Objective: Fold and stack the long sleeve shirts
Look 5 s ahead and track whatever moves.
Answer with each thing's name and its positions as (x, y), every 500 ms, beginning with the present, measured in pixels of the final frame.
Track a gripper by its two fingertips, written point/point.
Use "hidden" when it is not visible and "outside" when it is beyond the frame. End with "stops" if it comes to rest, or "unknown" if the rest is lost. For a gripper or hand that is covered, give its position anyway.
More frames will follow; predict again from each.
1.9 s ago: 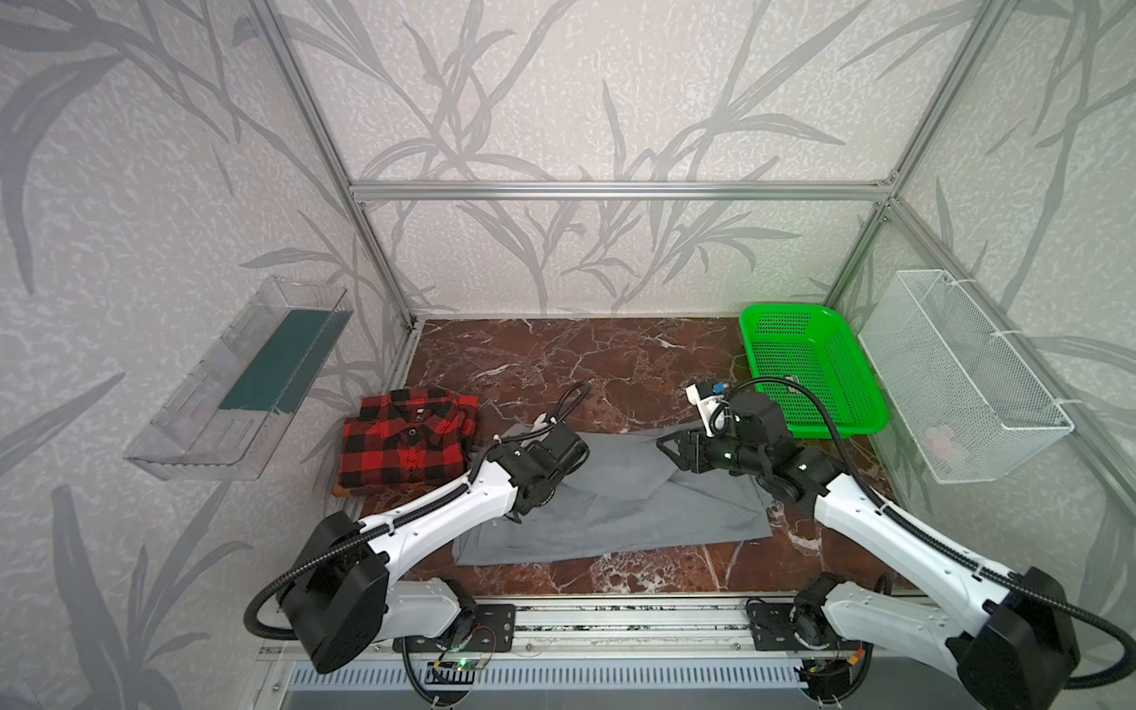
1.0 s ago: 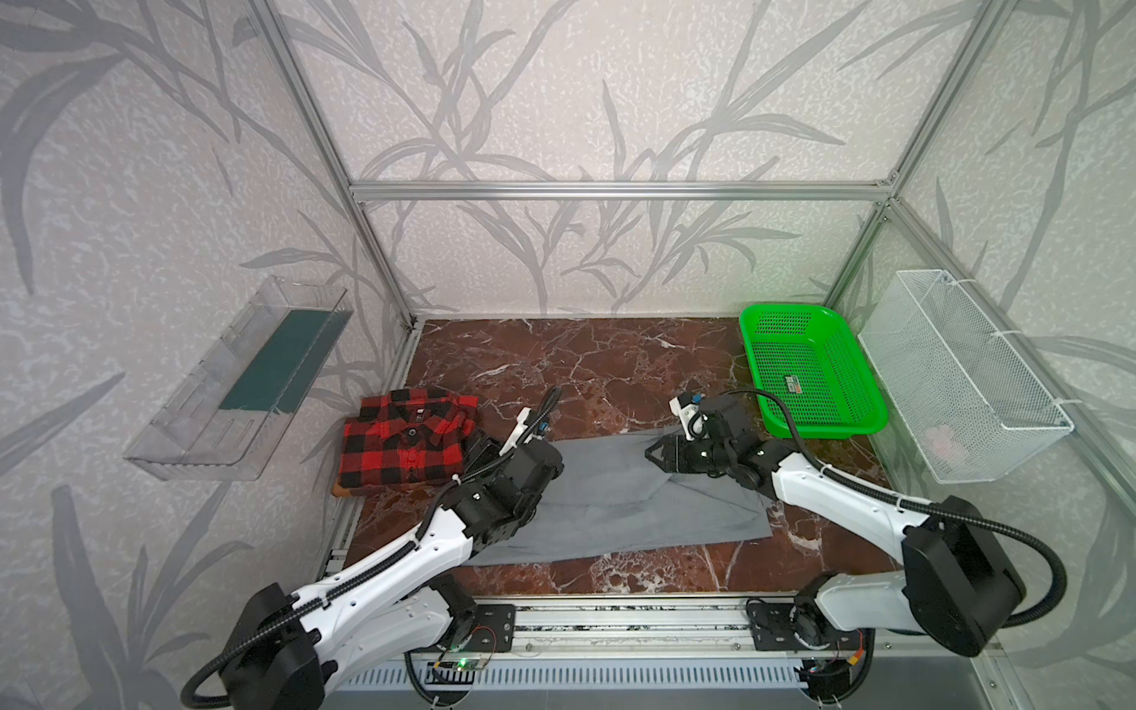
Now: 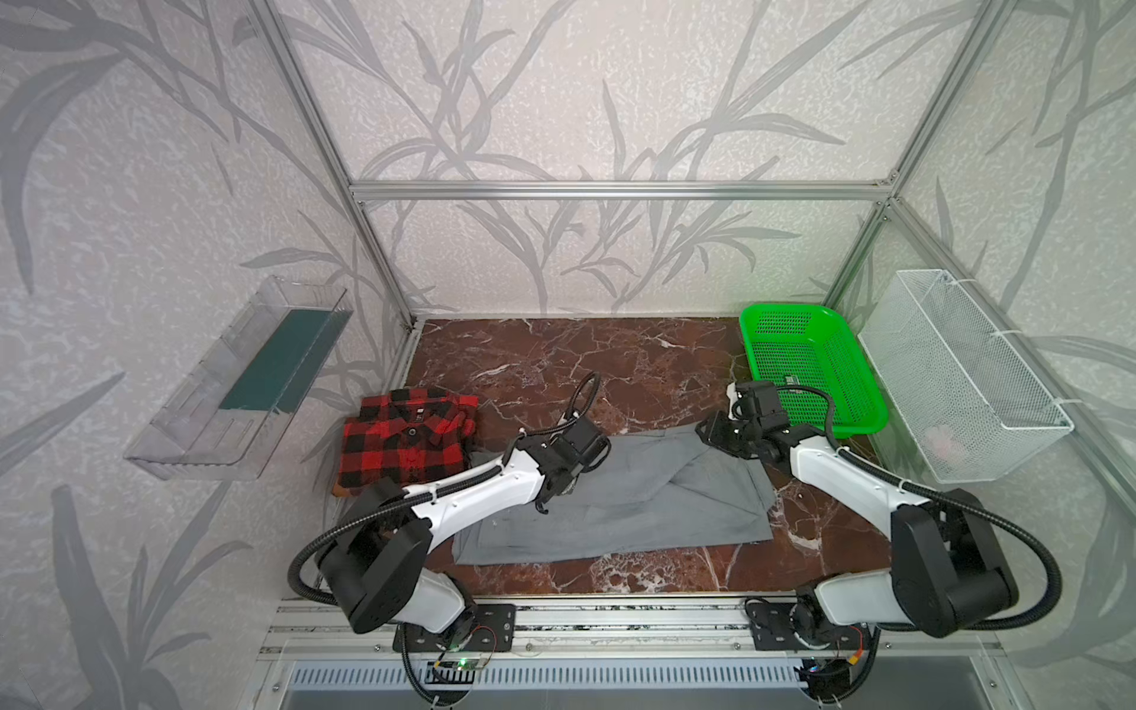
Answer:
gray long sleeve shirt: (616, 495) (616, 495) (617, 495) (617, 492) (632, 497) (635, 499) (628, 490) (627, 477) (627, 463) stops
robot's left gripper: (539, 458)/(559, 465) (547, 483)/(566, 489) (547, 485)/(567, 490) (564, 504)/(582, 504) (606, 524)/(625, 521) (566, 499)/(590, 496) (562, 529)/(586, 528) (578, 530)/(603, 527) (563, 528)/(590, 525) (560, 540)/(586, 535) (560, 541)/(585, 535)
robot's right gripper: (697, 428)/(710, 434) (659, 465)/(672, 470) (682, 462)/(695, 468) (665, 427)/(677, 432) (638, 402)/(651, 404) (659, 424)/(674, 426) (664, 463)/(678, 467) (647, 405)/(659, 407) (626, 387)/(642, 386) (599, 372)/(614, 368) (601, 380)/(613, 377)

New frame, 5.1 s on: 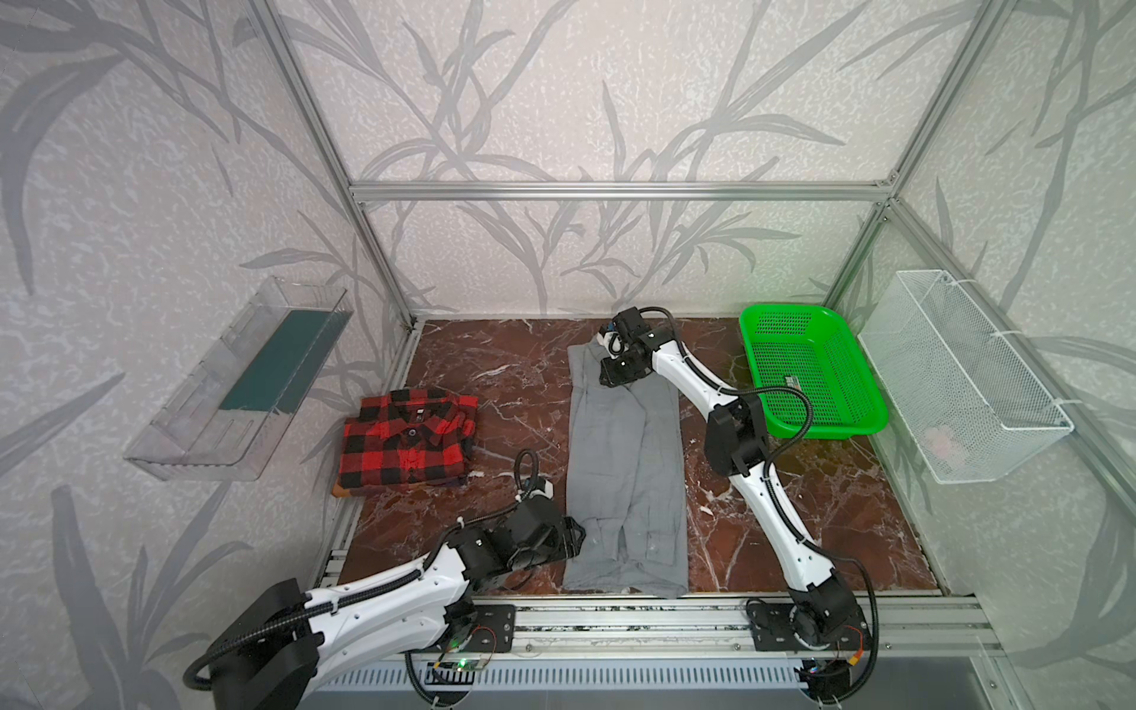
gray long sleeve shirt: (627, 463) (634, 465) (635, 465) (635, 465) (635, 465) (638, 465) (639, 465) (640, 465) (641, 465) (644, 462) (646, 449)
robot's left gripper: (561, 541)/(585, 534) (566, 539)/(590, 532) (556, 547)/(583, 540) (565, 557)/(592, 551) (571, 561)/(597, 556) (575, 563)/(597, 558) (583, 564)/(596, 561) (592, 565)/(592, 565) (594, 562)/(594, 562) (605, 546)/(605, 546) (618, 515)/(618, 515)
robot's right gripper: (602, 380)/(612, 378) (622, 379)/(622, 379) (630, 359)/(651, 363) (671, 499)/(695, 506) (677, 554)/(701, 564) (660, 556)/(679, 565) (668, 559)/(684, 567) (678, 564)/(679, 565) (679, 559)/(679, 559) (680, 537)/(680, 538) (687, 505)/(687, 505)

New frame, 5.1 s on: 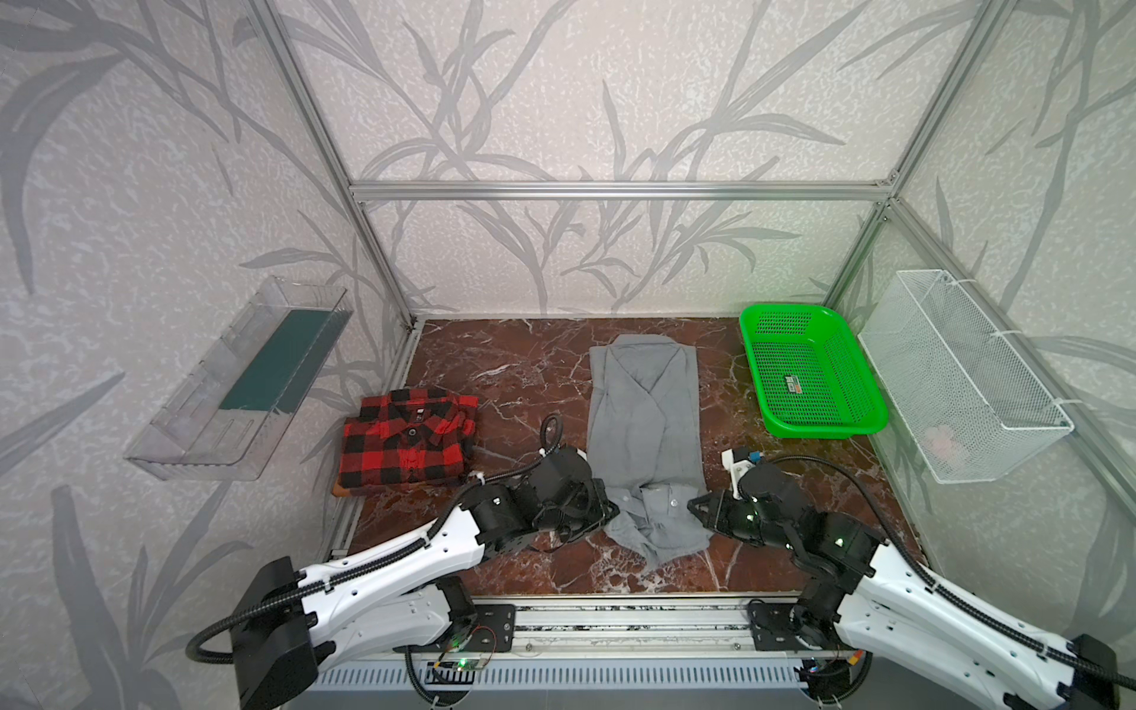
gray long sleeve shirt: (646, 446) (646, 434) (646, 425) (646, 419) stops
robot's left gripper: (618, 509)/(618, 509) (608, 483)/(608, 483) (610, 469)/(610, 469) (611, 456)/(611, 456) (607, 451)/(608, 450) (599, 445)/(609, 437) (579, 436)/(605, 417) (571, 477)/(594, 462) (598, 486)/(622, 474) (616, 457)/(640, 446) (579, 433)/(601, 423)
robot's right gripper: (687, 501)/(687, 501) (689, 480)/(689, 481) (688, 466)/(688, 466) (688, 457)/(688, 458) (687, 451)/(687, 451) (684, 442)/(693, 450) (700, 415)/(714, 426) (692, 500)/(704, 506) (673, 497)/(686, 501) (670, 453)/(681, 458) (670, 430)/(684, 435)

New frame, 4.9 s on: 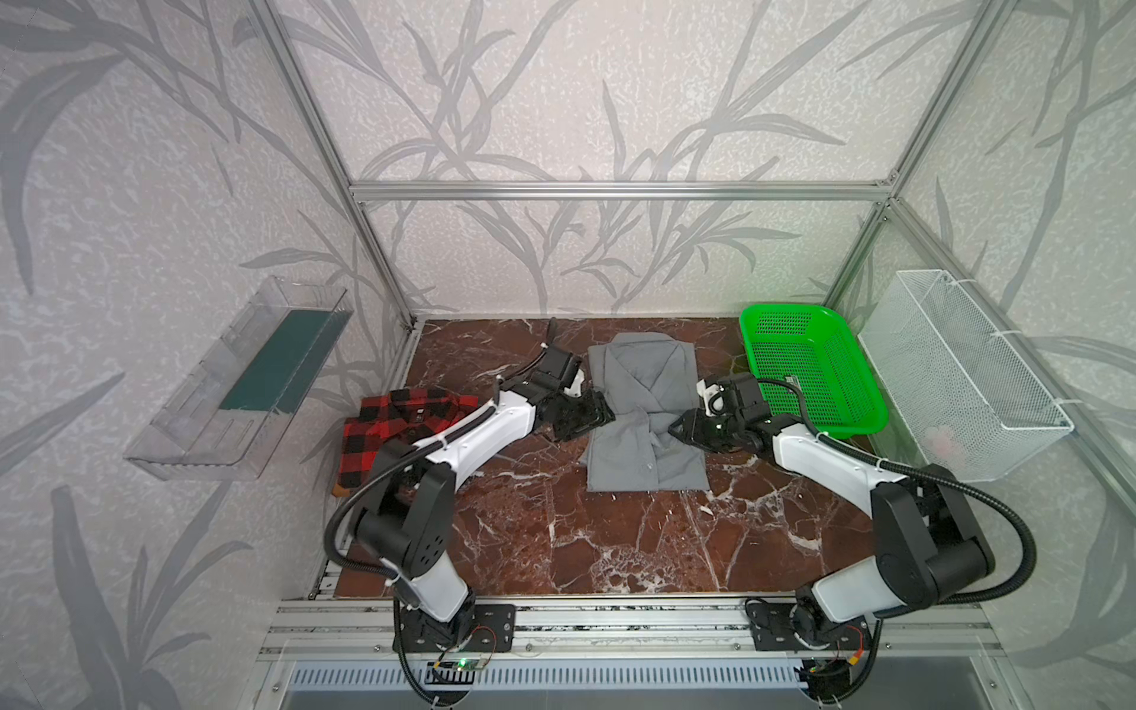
robot's left gripper: (594, 428)/(617, 418) (562, 461)/(575, 454) (565, 460)/(574, 454) (566, 466)/(575, 460) (571, 465)/(579, 459) (576, 461)/(580, 457) (565, 462)/(573, 454) (576, 455)/(581, 449) (591, 459)/(591, 459) (614, 469)/(614, 469) (619, 470)/(619, 470)
robot's right gripper: (669, 428)/(682, 433) (661, 430)/(674, 433) (655, 433)/(663, 436) (648, 377)/(658, 381) (626, 424)/(640, 425) (629, 454)/(644, 456) (630, 456)/(644, 458) stops

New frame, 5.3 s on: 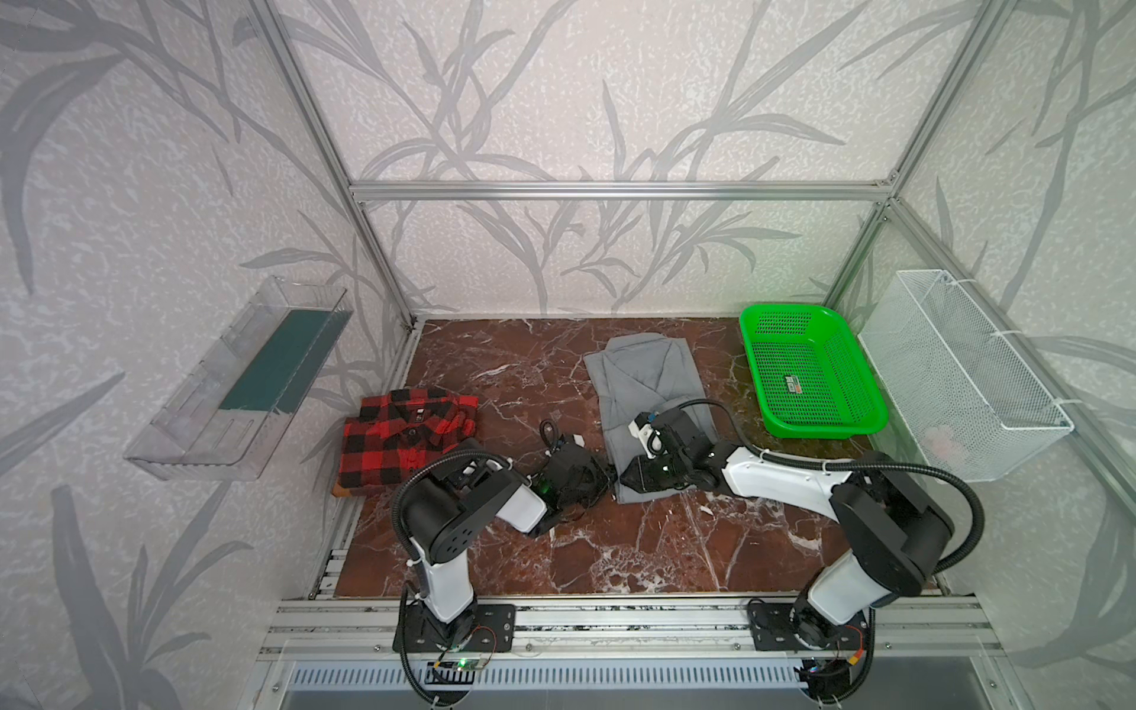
gray long sleeve shirt: (655, 417) (655, 417) (655, 417) (655, 417) (655, 417) (657, 415) (659, 414) (659, 414) (659, 414) (643, 419) (620, 426)
robot's left gripper: (622, 471)/(622, 471) (621, 472)/(626, 465) (604, 477)/(616, 462) (598, 460)/(599, 460) (607, 477)/(607, 477) (625, 476)/(625, 476) (623, 476)/(627, 472) (595, 474)/(606, 466) (575, 471)/(587, 462) (555, 469)/(569, 459) (541, 479)/(559, 467)
robot's right gripper: (622, 478)/(627, 478) (622, 486)/(625, 486) (621, 486)/(624, 486) (612, 455)/(620, 454) (619, 462)/(624, 462) (621, 461)/(628, 462) (626, 447)/(639, 448) (688, 418)/(703, 423) (715, 455)/(731, 462) (655, 485)/(671, 489) (613, 445)/(626, 447)

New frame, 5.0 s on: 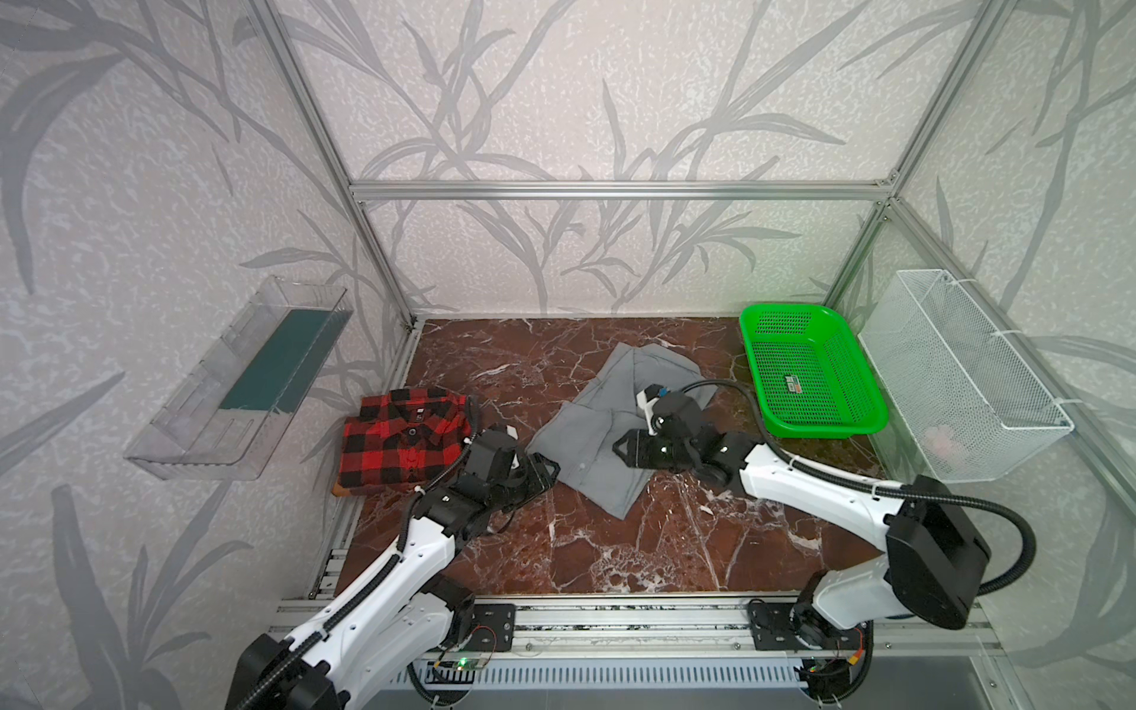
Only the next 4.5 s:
gray long sleeve shirt: (619, 426) (619, 426) (619, 426) (623, 430) (627, 435) (627, 435) (627, 442) (628, 465) (630, 483) (630, 483)
robot's left gripper: (541, 479)/(559, 467) (543, 497)/(561, 485) (544, 500)/(561, 488) (542, 506)/(560, 494) (542, 506)/(561, 494) (540, 514)/(561, 500) (540, 513)/(562, 500) (539, 503)/(563, 490) (519, 511)/(547, 498) (525, 512)/(553, 500)
robot's right gripper: (613, 445)/(626, 447) (632, 432)/(648, 432) (641, 435)/(660, 435) (650, 445)/(651, 446) (655, 463)/(665, 464) (636, 412)/(647, 412) (643, 453)/(653, 453) (623, 501)/(633, 500) (620, 472)/(632, 470) (608, 479)/(618, 477)

